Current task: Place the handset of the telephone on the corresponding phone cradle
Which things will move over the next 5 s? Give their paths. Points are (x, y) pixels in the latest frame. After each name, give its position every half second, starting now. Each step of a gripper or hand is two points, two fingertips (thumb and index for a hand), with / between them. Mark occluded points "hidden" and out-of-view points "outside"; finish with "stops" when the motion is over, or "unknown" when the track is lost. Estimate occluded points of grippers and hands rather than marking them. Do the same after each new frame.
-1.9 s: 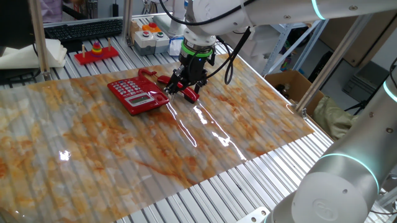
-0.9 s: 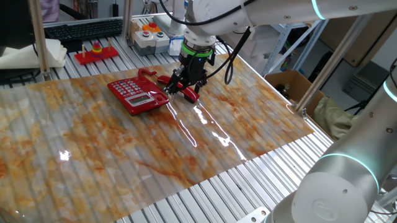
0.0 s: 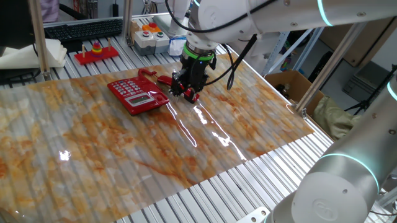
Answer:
gripper: (177, 101)/(190, 98) (184, 91)/(186, 91) (184, 80)/(184, 80) (183, 75)/(183, 75) (183, 76)/(183, 76) (184, 76)/(184, 76) (183, 76)/(183, 76) (184, 76)/(184, 76) (184, 76)/(184, 76) (184, 75)/(184, 75) (183, 62)/(183, 62)

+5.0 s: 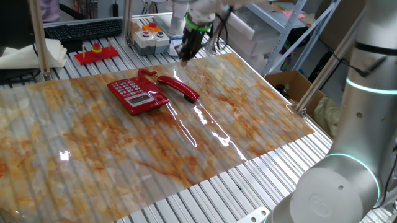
gripper: (183, 62)/(183, 62) (183, 61)/(183, 61) (182, 62)/(182, 62) (182, 62)/(182, 62) (182, 62)/(182, 62) (176, 63)/(187, 61) (174, 64)/(189, 61) (173, 70)/(187, 67) (172, 76)/(186, 73) (173, 83)/(187, 79) (173, 83)/(187, 79)

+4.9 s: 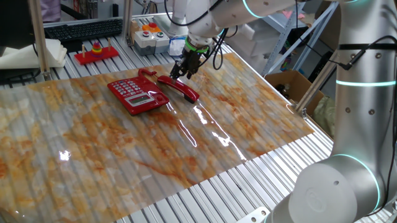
gripper: (173, 83)/(187, 79) (172, 82)/(189, 78) (171, 82)/(189, 77) (172, 83)/(189, 77) (171, 83)/(188, 78) (168, 88)/(185, 83) (167, 91)/(184, 86) (169, 94)/(183, 89) (171, 94)/(181, 90) stops

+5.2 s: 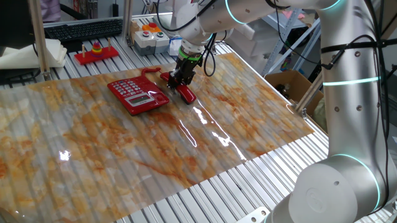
red telephone handset: (179, 87) (177, 85) (176, 83) (171, 80) (164, 78) (160, 81) (157, 83) (155, 84) stops
gripper: (173, 93)/(179, 91) (172, 91)/(178, 89) (168, 87)/(175, 86) (162, 84)/(169, 83) (157, 84)/(164, 83) (152, 87)/(160, 85) (149, 89)/(156, 88) (146, 89)/(154, 88) (145, 90)/(152, 89) stops

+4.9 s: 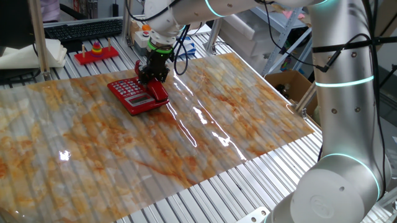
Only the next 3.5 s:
human hand: outside outside outside outside (86, 20)/(95, 18) (92, 21)/(100, 20) (99, 23)/(107, 23) (104, 24)/(111, 25)
gripper: (146, 89)/(151, 88) (145, 89)/(152, 88) (142, 89)/(155, 86) (138, 86)/(160, 82) (142, 74)/(165, 71) (149, 69)/(173, 65) (152, 68)/(175, 62) (151, 67)/(174, 61)

